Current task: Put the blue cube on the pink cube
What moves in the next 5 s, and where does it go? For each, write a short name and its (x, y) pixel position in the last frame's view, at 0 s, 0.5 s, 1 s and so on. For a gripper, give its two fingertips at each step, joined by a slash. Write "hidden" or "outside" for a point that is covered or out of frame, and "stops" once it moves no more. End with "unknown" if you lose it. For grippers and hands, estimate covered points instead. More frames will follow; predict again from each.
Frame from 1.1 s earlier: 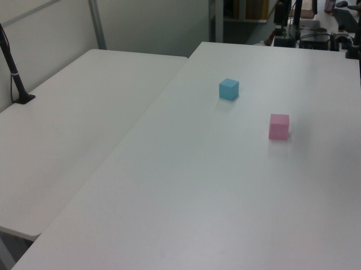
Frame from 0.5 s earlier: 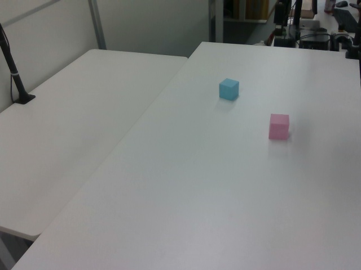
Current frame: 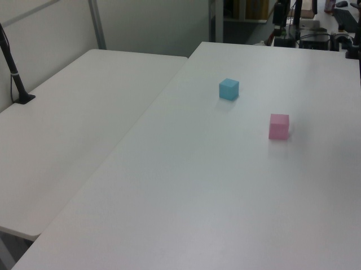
blue cube: (229, 89) (229, 89) (229, 89) (229, 89) (228, 89) (224, 88) (223, 87) (223, 87) (223, 87) (222, 87) (223, 77)
gripper: (282, 27)/(277, 36) (277, 28)/(269, 38) (263, 46)/(254, 56) (248, 67)/(239, 78) (244, 77)/(234, 87) (238, 78)/(227, 88) (239, 72)/(228, 82) (237, 81)/(226, 91) (234, 80)/(224, 90) (229, 81)/(219, 91) (224, 74)/(217, 80)

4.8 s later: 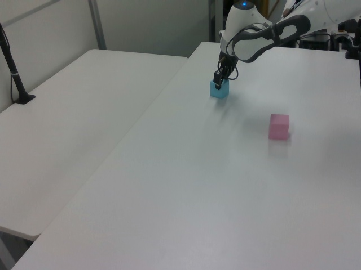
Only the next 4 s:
blue cube: (219, 88) (230, 59) (250, 66) (267, 83) (277, 96) (282, 106) (282, 108) stops
gripper: (224, 82)/(218, 88) (237, 50)/(231, 56) (256, 61)/(251, 67) (272, 77)/(269, 84) (280, 89)/(280, 97) (283, 98)/(284, 106) (283, 97)/(284, 107) (283, 95)/(285, 108) (288, 87)/(289, 99)

